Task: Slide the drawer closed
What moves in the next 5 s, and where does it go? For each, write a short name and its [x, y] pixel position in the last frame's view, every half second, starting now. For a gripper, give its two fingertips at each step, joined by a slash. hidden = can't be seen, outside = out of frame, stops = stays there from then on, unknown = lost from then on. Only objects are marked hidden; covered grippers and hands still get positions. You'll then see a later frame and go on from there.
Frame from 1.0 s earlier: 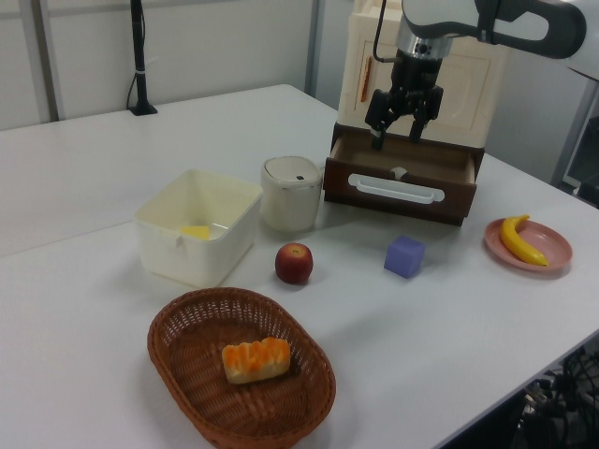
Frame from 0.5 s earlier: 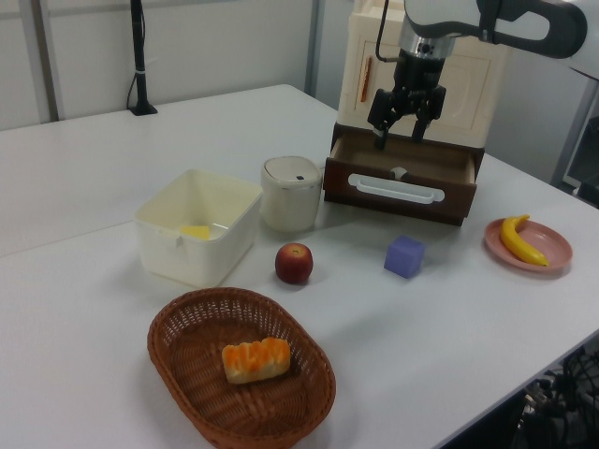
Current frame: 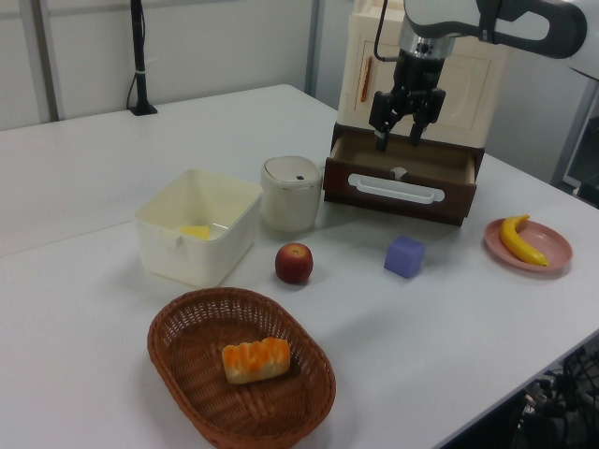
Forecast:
brown drawer with white handle: [400, 175] [400, 175] [400, 175] [400, 175] [400, 175] [400, 173] [402, 169] [405, 162] [406, 155] [407, 150] [407, 149]
gripper: [413, 144]/[381, 149] [392, 153]/[391, 153] [390, 167]/[390, 167] [380, 196]/[379, 196] [380, 203]/[379, 203] [385, 200]/[384, 200] [390, 197]/[389, 197] [407, 193]/[407, 193] [416, 181]/[416, 181] [418, 169]/[418, 169] [419, 169]/[418, 169]

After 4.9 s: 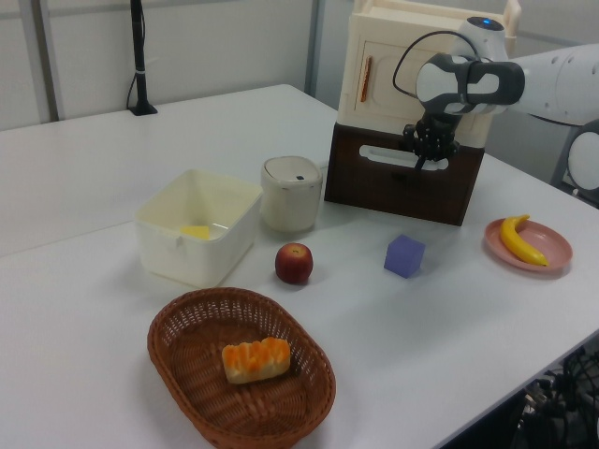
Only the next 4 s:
gripper: [419, 169]/[418, 168] [418, 174]/[418, 174] [354, 179]/[354, 178] [342, 164]/[342, 164] [378, 142]/[377, 142] [395, 145]/[377, 147] [412, 141]/[379, 145] [418, 137]/[385, 143] [417, 138]/[385, 145]

